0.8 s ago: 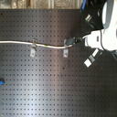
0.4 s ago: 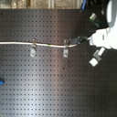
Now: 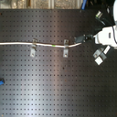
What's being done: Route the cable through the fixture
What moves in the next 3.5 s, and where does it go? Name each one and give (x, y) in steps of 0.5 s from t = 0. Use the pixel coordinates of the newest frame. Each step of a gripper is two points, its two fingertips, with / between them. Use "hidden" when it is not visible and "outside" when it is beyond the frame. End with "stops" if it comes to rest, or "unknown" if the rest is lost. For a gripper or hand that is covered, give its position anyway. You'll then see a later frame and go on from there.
white cable: (58, 46) (57, 46) (56, 47) stops
robot's right gripper: (107, 43)/(108, 42) (105, 47)/(106, 47) (102, 49)/(103, 49) (100, 48)/(101, 49) (102, 47)/(103, 47) (101, 47)/(102, 47) (100, 46)/(101, 46) (99, 44)/(100, 45)

